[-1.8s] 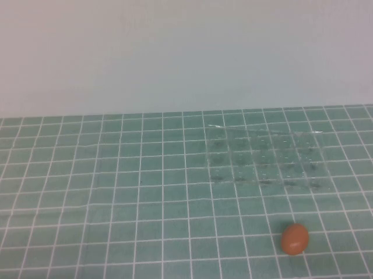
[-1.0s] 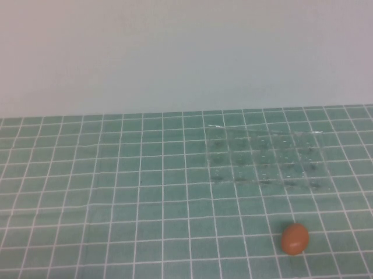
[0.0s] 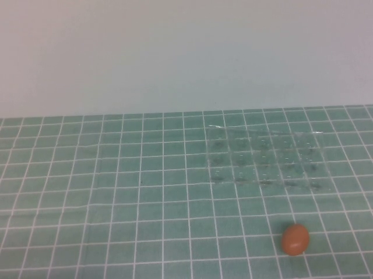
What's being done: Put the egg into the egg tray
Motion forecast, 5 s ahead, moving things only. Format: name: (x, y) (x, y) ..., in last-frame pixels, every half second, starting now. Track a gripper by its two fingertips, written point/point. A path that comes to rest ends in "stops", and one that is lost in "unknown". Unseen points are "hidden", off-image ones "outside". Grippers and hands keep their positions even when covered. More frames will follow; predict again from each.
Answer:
brown egg: (295, 239) (295, 239) (295, 239) (295, 239) (295, 239) (295, 239) (295, 239) (295, 239) (295, 239) (291, 227) (284, 207)
robot's left gripper: (3, 261)/(3, 261) (3, 261)/(3, 261) (3, 261)/(3, 261) (3, 261)/(3, 261) (3, 261)/(3, 261) (3, 261)/(3, 261) (10, 262)/(10, 262) stops
robot's right gripper: outside outside outside outside outside outside (309, 208)/(309, 208) (292, 210)/(327, 215) (280, 228)/(315, 236) (281, 233)/(316, 240) (285, 234)/(307, 236)

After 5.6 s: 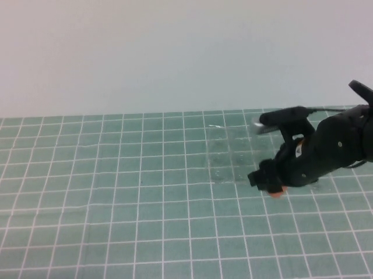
brown egg: (276, 184) (252, 162) (231, 145) (223, 153) (220, 161) (220, 164) (220, 163) (220, 164) (223, 164) (227, 162) (228, 162)
clear plastic egg tray: (266, 158) (266, 158) (266, 158) (266, 158) (266, 158) (267, 157) (269, 156) (269, 155) (270, 152) (274, 150) (275, 149)
robot's right gripper: (263, 183)/(282, 178) (241, 137)/(256, 126) (218, 153)/(231, 139) (211, 163)/(224, 148) (208, 167)/(220, 153) (209, 175)/(221, 161) (210, 172)/(222, 158) (208, 173)/(224, 157) (209, 169)/(227, 153) (208, 166)/(230, 147) (208, 152)/(231, 134)

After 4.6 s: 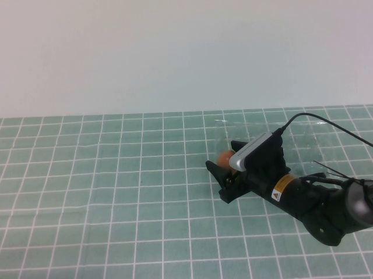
robot's right gripper: (208, 166)/(230, 147) (208, 144)/(231, 125) (220, 124)/(221, 122) (225, 106)/(226, 106) (304, 133)/(304, 133) outside outside outside outside outside outside

